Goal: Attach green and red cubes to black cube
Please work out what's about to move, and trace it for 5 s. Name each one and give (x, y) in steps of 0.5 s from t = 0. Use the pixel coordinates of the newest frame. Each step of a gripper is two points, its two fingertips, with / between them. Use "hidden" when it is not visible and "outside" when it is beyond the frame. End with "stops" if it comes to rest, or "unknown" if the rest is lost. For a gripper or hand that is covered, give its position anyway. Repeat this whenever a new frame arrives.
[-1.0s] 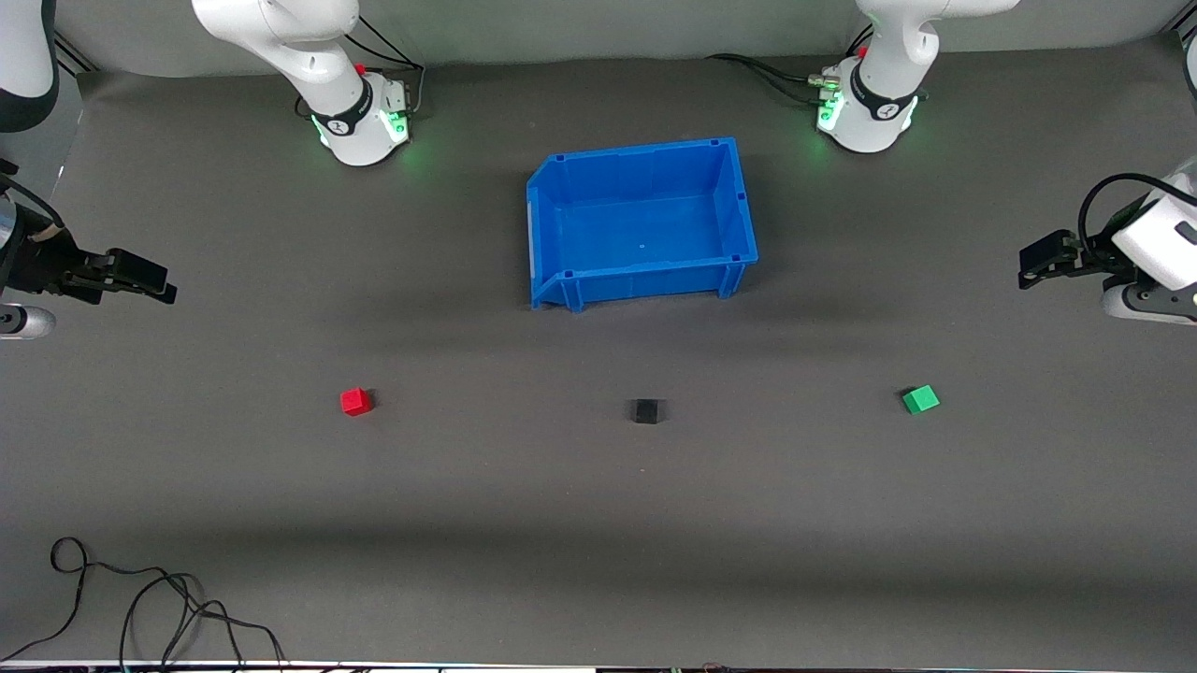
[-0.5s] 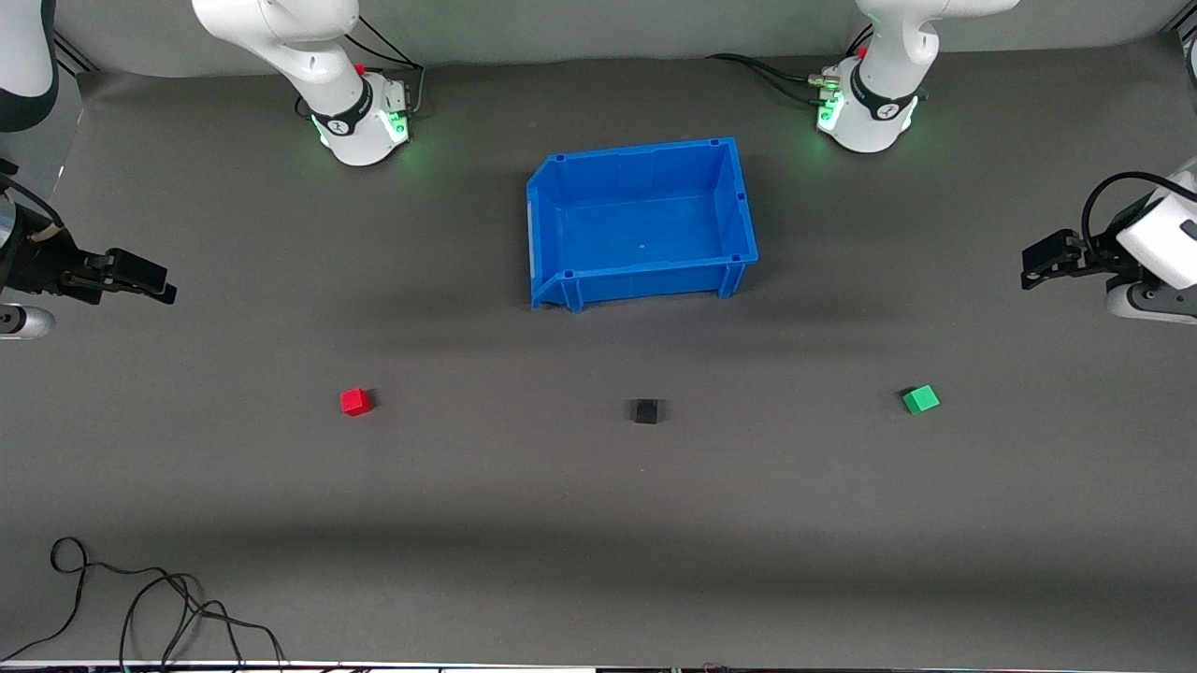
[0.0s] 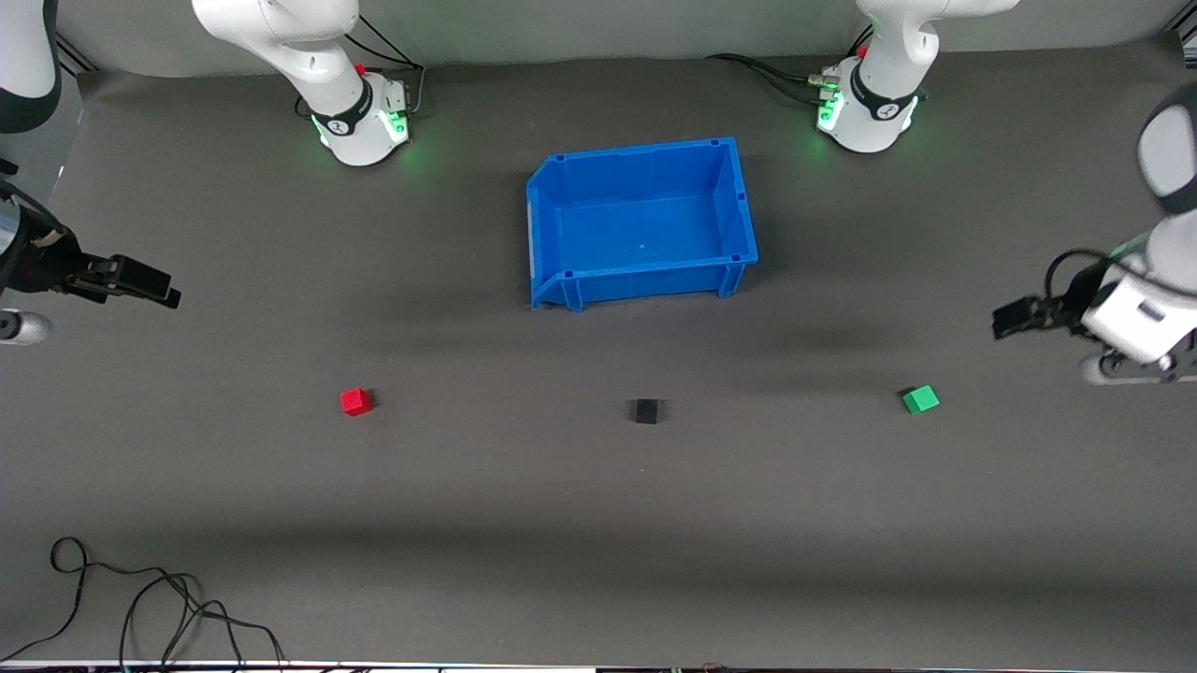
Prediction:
red cube: (355, 402) (355, 402) (355, 402) (355, 402) (355, 402) (355, 402) (356, 404) (363, 415) (422, 435) (520, 438) (584, 427)
green cube: (920, 398) (920, 398) (920, 398) (918, 398) (917, 400) (906, 409) (850, 427) (750, 418) (698, 417) (680, 414) (672, 409)
robot's left gripper: (999, 331)/(1069, 327) (944, 397)/(999, 383) (916, 410)/(954, 394) (912, 415)/(948, 397) (910, 415)/(932, 404) (916, 424)/(933, 415) (843, 444)/(856, 427) (749, 429)/(754, 410) (697, 428)/(699, 409) (686, 427)/(686, 408) (682, 424)/(683, 405)
robot's right gripper: (109, 296)/(175, 301) (145, 295)/(178, 339) (197, 317)/(205, 378) (265, 364)/(270, 421) (315, 382)/(324, 431) (335, 390)/(344, 437) (351, 397)/(360, 434) (357, 407)/(362, 426) (403, 430)/(406, 451) (526, 432)/(524, 455) (586, 420)/(583, 441)

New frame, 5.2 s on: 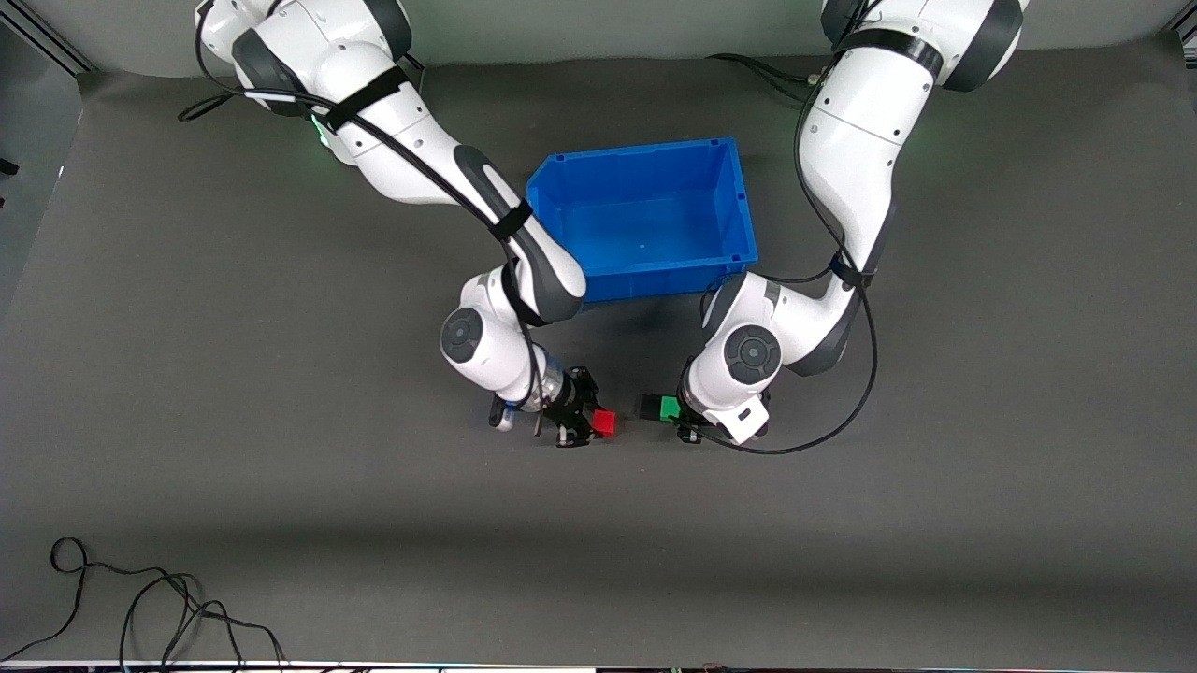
red cube: (602, 423) (613, 417) (624, 412) stops
robot's left gripper: (679, 422)/(680, 403) (678, 422)/(679, 403) (678, 423)/(678, 404) (682, 431)/(682, 401) (721, 457)/(728, 407) (847, 447)/(882, 401) (961, 390)/(1023, 375) (982, 375)/(1053, 369) (1010, 327)/(1088, 325) (1028, 322)/(1107, 322) (1023, 321)/(1102, 323)
robot's right gripper: (601, 415)/(597, 436) (614, 410)/(612, 430) (624, 402)/(622, 425) (621, 396)/(617, 445) (539, 400)/(546, 453) (399, 373)/(421, 427) (255, 333)/(294, 381) (108, 301)/(161, 328) (80, 317)/(148, 319) stops

